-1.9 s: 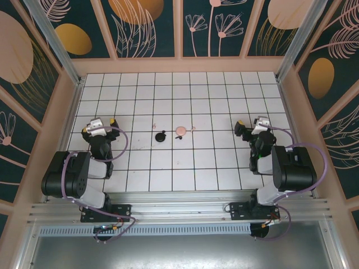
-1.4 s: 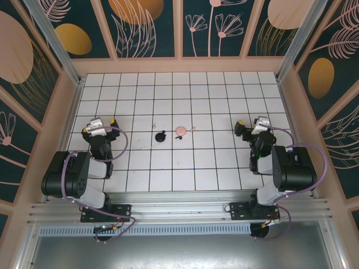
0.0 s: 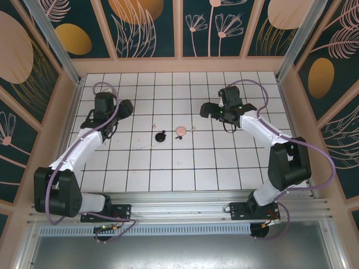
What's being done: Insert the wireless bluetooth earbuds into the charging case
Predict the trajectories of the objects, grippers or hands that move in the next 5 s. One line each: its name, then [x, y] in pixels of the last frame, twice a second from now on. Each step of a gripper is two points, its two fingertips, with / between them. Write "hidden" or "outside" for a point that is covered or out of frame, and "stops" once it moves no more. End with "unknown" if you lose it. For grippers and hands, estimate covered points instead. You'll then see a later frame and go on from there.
pink charging case: [181, 131] [181, 131] [181, 131] [181, 131] [181, 131] [180, 131] [178, 131] hidden [189, 128] [188, 129] [186, 131]
robot's left gripper: [117, 109]/[128, 105] [156, 108]/[166, 106] [174, 121]/[185, 120] [173, 128]/[185, 127] [174, 130]/[185, 130] [174, 131]/[184, 131] [172, 132]/[181, 133] [174, 125]/[182, 127] [182, 122]/[188, 127] [185, 125]/[188, 133] [186, 127]/[188, 136]
robot's right gripper: [204, 112]/[222, 116] [217, 117]/[232, 126] [217, 123]/[231, 132] [216, 124]/[230, 133] [216, 124]/[229, 133] [215, 124]/[229, 133] [215, 125]/[229, 133] [214, 126]/[228, 133] [216, 121]/[226, 126] [212, 121]/[216, 123] [194, 130]/[198, 130]

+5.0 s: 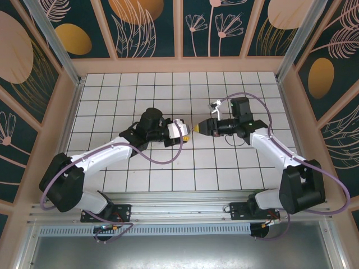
pink charging case: [186, 131] [186, 131] [187, 131] [191, 130] [196, 129] [197, 134] [195, 137] [194, 138] [195, 138] [197, 140] [198, 139]
robot's left gripper: [186, 127]/[188, 136] [187, 127]/[189, 137] [187, 127]/[189, 136] [187, 123]/[190, 140] [188, 121]/[190, 136] [189, 129]/[188, 142] [190, 132]/[189, 142] [191, 136]/[190, 140] [193, 136]/[192, 140] [196, 140]/[196, 143] [197, 140]/[197, 143]
robot's right gripper: [195, 130]/[198, 130] [187, 131]/[190, 131] [185, 132]/[188, 132] [189, 130]/[191, 129] [198, 132]/[200, 130] [199, 138]/[199, 135] [196, 141]/[196, 137] [195, 140]/[195, 137] [197, 143]/[197, 133] [202, 145]/[203, 134] [201, 144]/[201, 137]

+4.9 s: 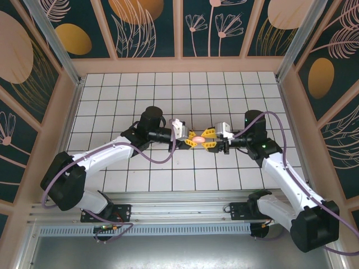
pink charging case: [198, 140] [198, 139] [198, 138] [198, 137] [199, 135] [197, 134] [184, 129] [168, 120] [165, 119] stops
robot's left gripper: [197, 140]/[197, 143] [197, 139]/[197, 143] [198, 136]/[198, 142] [198, 137]/[198, 141] [197, 135]/[197, 139] [197, 136]/[197, 139] [183, 131]/[184, 133] [167, 122]/[168, 124] [165, 122]/[166, 124] stops
robot's right gripper: [201, 144]/[201, 137] [201, 142]/[201, 137] [202, 139]/[202, 136] [202, 139]/[202, 136] [201, 136]/[204, 126] [204, 129]/[208, 118] [207, 119]/[212, 112] [201, 116]/[207, 117] [194, 124]/[200, 125] [190, 125]/[196, 127] [192, 128]/[196, 129]

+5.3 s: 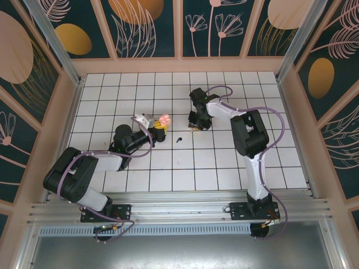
pink charging case: [164, 120] [169, 122] [181, 127] [186, 123] stops
robot's left gripper: [165, 124]/[166, 126] [168, 127]/[170, 129] [180, 131]/[182, 133] [185, 126]/[187, 128] [186, 126]/[188, 128] stops
robot's right gripper: [192, 128]/[196, 129] [196, 129]/[198, 130] [199, 118]/[202, 120] [194, 117]/[196, 118] [193, 118]/[196, 118] [191, 118]/[194, 118] [191, 118]/[194, 118] [193, 115]/[196, 116] [194, 116]/[197, 117] stops

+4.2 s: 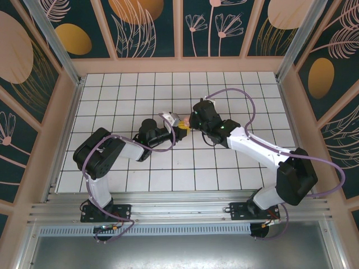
pink charging case: [188, 122] [189, 122] [189, 122] [189, 122] hidden [190, 120] [191, 120] [191, 121] [190, 120] [189, 119] [173, 110]
pink earbud: hidden hidden hidden hidden hidden [190, 121] [191, 122] [190, 122] [190, 122] [189, 121] [173, 112]
robot's left gripper: [188, 125]/[190, 127] [188, 125]/[190, 127] [188, 125]/[190, 127] [189, 124]/[190, 126] [189, 123]/[190, 125] [190, 124]/[191, 126] [190, 124]/[191, 126] [190, 125]/[191, 127] [190, 126]/[191, 128] [190, 127]/[191, 129] [177, 114]/[178, 116]
robot's right gripper: [194, 117]/[197, 117] [194, 118]/[197, 118] [192, 119]/[196, 119] [190, 119]/[195, 120] [188, 116]/[198, 118] [198, 111]/[205, 114] [194, 117]/[201, 120] [194, 118]/[201, 121] [195, 120]/[201, 123] [196, 122]/[203, 125] [198, 107]/[206, 109]

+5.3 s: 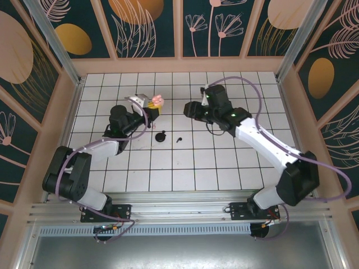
pink charging case: [158, 101] [132, 100] [123, 103] [122, 104] [122, 104] [122, 104] [123, 104] [125, 105] [128, 106] stops
pink earbud: [158, 103] [133, 101] [125, 104] [123, 105] [123, 105] [123, 105] [124, 105] [126, 106] [130, 107] stops
pink earbud: [154, 126] [154, 126] [154, 126] [154, 126] hidden hidden hidden hidden [197, 142] stops
robot's left gripper: [158, 105]/[160, 106] [133, 104]/[135, 104] [125, 106]/[127, 106] [124, 108]/[126, 107] [123, 108]/[126, 108] [123, 108]/[126, 108] [124, 109]/[126, 108] [127, 109]/[129, 109] [129, 110]/[132, 110] stops
robot's right gripper: [186, 110]/[194, 111] [165, 114]/[172, 114] [151, 112]/[158, 111] [148, 122]/[155, 121] [151, 126]/[157, 125] [153, 125]/[157, 124] [162, 128]/[164, 127] [189, 132]/[192, 132] [194, 139]/[200, 140] [190, 126]/[195, 126] [188, 137]/[193, 136]

